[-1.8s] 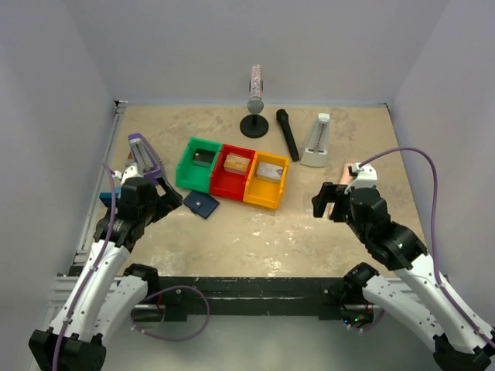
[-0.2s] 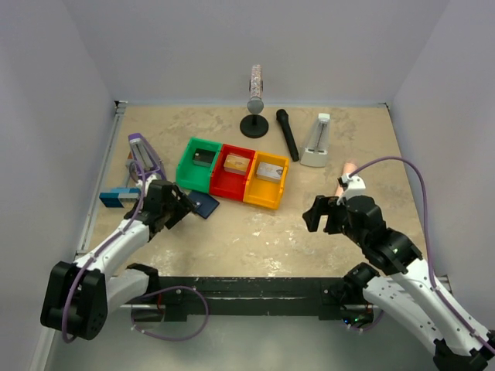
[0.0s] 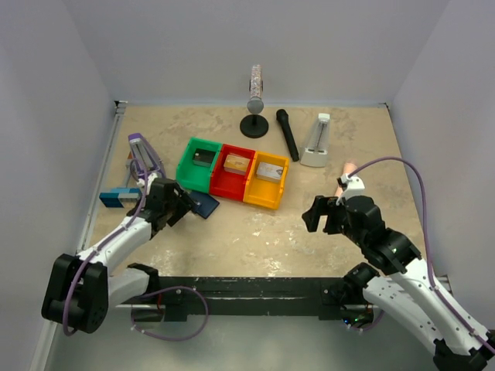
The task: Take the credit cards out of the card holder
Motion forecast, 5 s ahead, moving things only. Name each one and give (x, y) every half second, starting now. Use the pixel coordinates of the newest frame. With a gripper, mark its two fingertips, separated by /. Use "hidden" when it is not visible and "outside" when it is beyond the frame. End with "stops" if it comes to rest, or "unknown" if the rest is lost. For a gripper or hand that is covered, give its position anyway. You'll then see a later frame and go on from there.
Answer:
navy blue card holder: (201, 204) (201, 204) (201, 204) (205, 211) (210, 218) (214, 225) (230, 232) (244, 238) stops
robot's left gripper: (182, 213)/(195, 201) (182, 205)/(193, 195) (182, 204)/(192, 195) (185, 203)/(190, 199) (190, 204)/(190, 204) (198, 217)/(198, 217) (223, 232)/(223, 232) (233, 224)/(233, 224) (222, 227)/(230, 225) (230, 219)/(230, 219) (226, 220)/(228, 220)
robot's right gripper: (303, 215)/(328, 213) (303, 216)/(328, 214) (303, 216)/(328, 214) (304, 216)/(329, 214) (305, 218)/(329, 216) (296, 226)/(318, 221) (281, 242)/(300, 235) (272, 250)/(291, 242) (267, 249)/(287, 241) (263, 244)/(280, 238) (254, 238)/(266, 234)

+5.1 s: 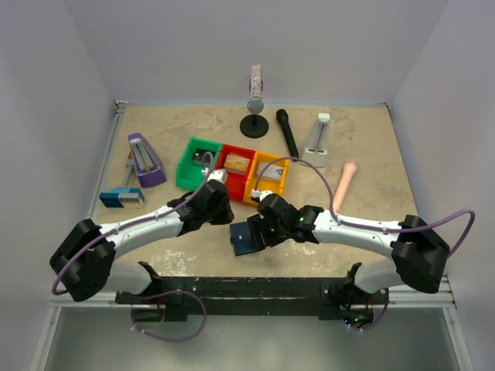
navy blue card holder: (244, 238) (244, 238) (243, 241) (243, 244) (244, 241) (244, 240) (244, 240) (244, 243) (244, 247) stops
robot's left gripper: (230, 216)/(232, 216) (234, 220)/(236, 220) (236, 224)/(236, 224) (229, 233)/(229, 233) (225, 239)/(225, 239) (222, 220)/(224, 219) (235, 215)/(236, 215) (237, 221)/(237, 221) (237, 229)/(237, 229) (227, 242)/(228, 242) (223, 239)/(223, 239)
robot's right gripper: (253, 246)/(267, 240) (255, 261)/(270, 253) (257, 255)/(270, 249) (261, 251)/(273, 246) (261, 234)/(277, 229) (261, 248)/(278, 243) (248, 253)/(263, 251) (245, 252)/(259, 252) (249, 240)/(263, 241) (249, 228)/(263, 229) (259, 247)/(272, 248)

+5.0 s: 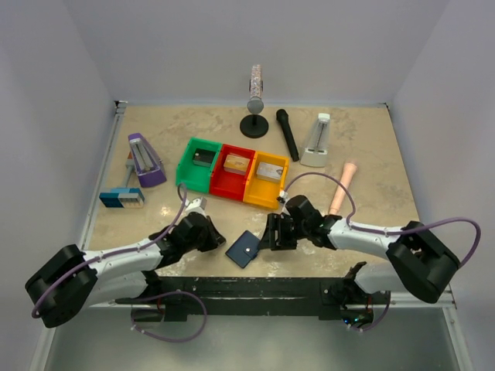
navy blue card holder: (244, 249) (244, 249) (245, 251) (247, 254) (247, 254) (249, 255) (257, 245) (255, 244) (252, 245) stops
robot's left gripper: (224, 239)/(224, 239) (227, 242)/(227, 242) (231, 244)/(231, 244) (234, 245)/(234, 245) (234, 245)/(234, 245) (231, 245)/(232, 245) (218, 230)/(228, 229) (228, 223)/(236, 229) (237, 228)/(241, 238) (244, 234)/(244, 244) (244, 238)/(243, 247)
robot's right gripper: (258, 247)/(271, 248) (252, 245)/(262, 247) (252, 244)/(260, 245) (251, 241)/(256, 242) (254, 242)/(254, 242) (255, 242)/(255, 242) (261, 230)/(261, 230) (258, 231)/(258, 231) stops

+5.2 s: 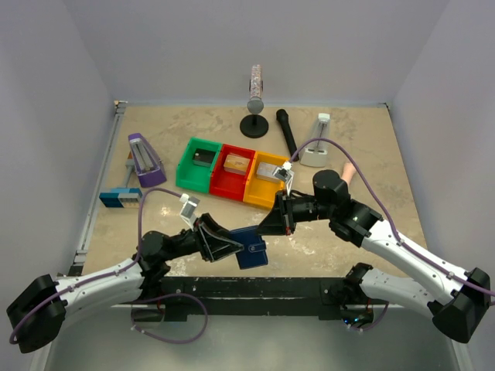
navy blue card holder: (249, 247) (250, 248) (250, 240) (250, 231) (251, 223) stops
robot's left gripper: (244, 240)/(243, 245) (244, 239)/(243, 245) (244, 242)/(244, 243) (247, 235)/(248, 236) (246, 215)/(248, 216) stops
robot's right gripper: (255, 231)/(255, 231) (255, 232)/(255, 232) (255, 233)/(255, 233) (265, 228)/(276, 212) (266, 219)/(288, 204) (263, 218)/(279, 207) (254, 227)/(272, 213) (251, 227)/(269, 214) (253, 222)/(268, 212) (256, 220)/(264, 215) (258, 219)/(260, 218)

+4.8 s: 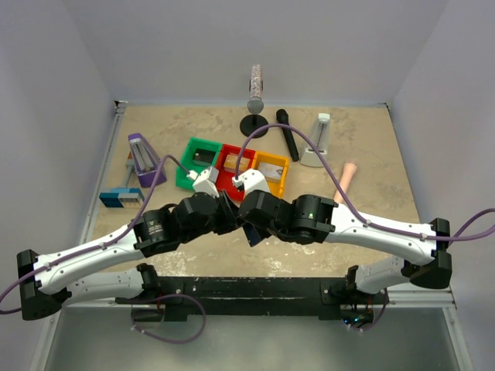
navy blue card holder: (254, 224) (254, 224) (253, 224) (252, 225) (248, 225) (240, 228) (244, 236) (246, 239) (246, 243) (248, 248) (248, 250)
robot's left gripper: (248, 218)/(250, 217) (247, 218)/(250, 217) (246, 218)/(248, 217) (246, 218)/(248, 218) (239, 219)/(241, 218) (234, 221)/(236, 222) (241, 230)/(242, 231) (242, 233)/(242, 235) (241, 237)/(241, 240) (243, 241)/(242, 244) (242, 243)/(241, 246)
robot's right gripper: (257, 219)/(261, 217) (258, 219)/(258, 219) (259, 217)/(259, 217) (268, 213)/(268, 213) (273, 214)/(285, 206) (255, 243)/(263, 229) (248, 245)/(254, 236) (262, 236)/(266, 230) (262, 241)/(266, 232) stops

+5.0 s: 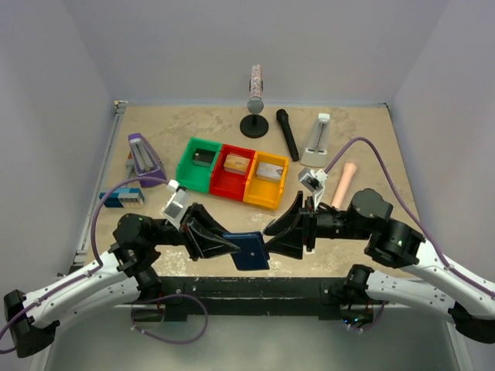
navy blue card holder: (248, 250) (248, 250) (248, 250) (248, 251) (252, 252) (253, 253) (255, 254) (258, 250) (266, 243) (273, 230) (271, 226)
robot's left gripper: (243, 243)/(241, 246) (242, 243)/(241, 246) (241, 243)/(240, 246) (242, 243)/(241, 246) (247, 242)/(246, 245) (249, 242)/(248, 245) (252, 241)/(250, 244) (250, 237)/(249, 240) (228, 205)/(232, 219) (245, 211)/(251, 221) (255, 218)/(259, 227)
robot's right gripper: (263, 244)/(265, 230) (263, 243)/(264, 230) (263, 243)/(265, 231) (264, 241)/(266, 229) (261, 245)/(263, 232) (258, 247)/(259, 234) (255, 247)/(256, 239) (256, 242)/(256, 241) (268, 236)/(268, 235) (280, 222)/(280, 222) (282, 220)/(282, 219)

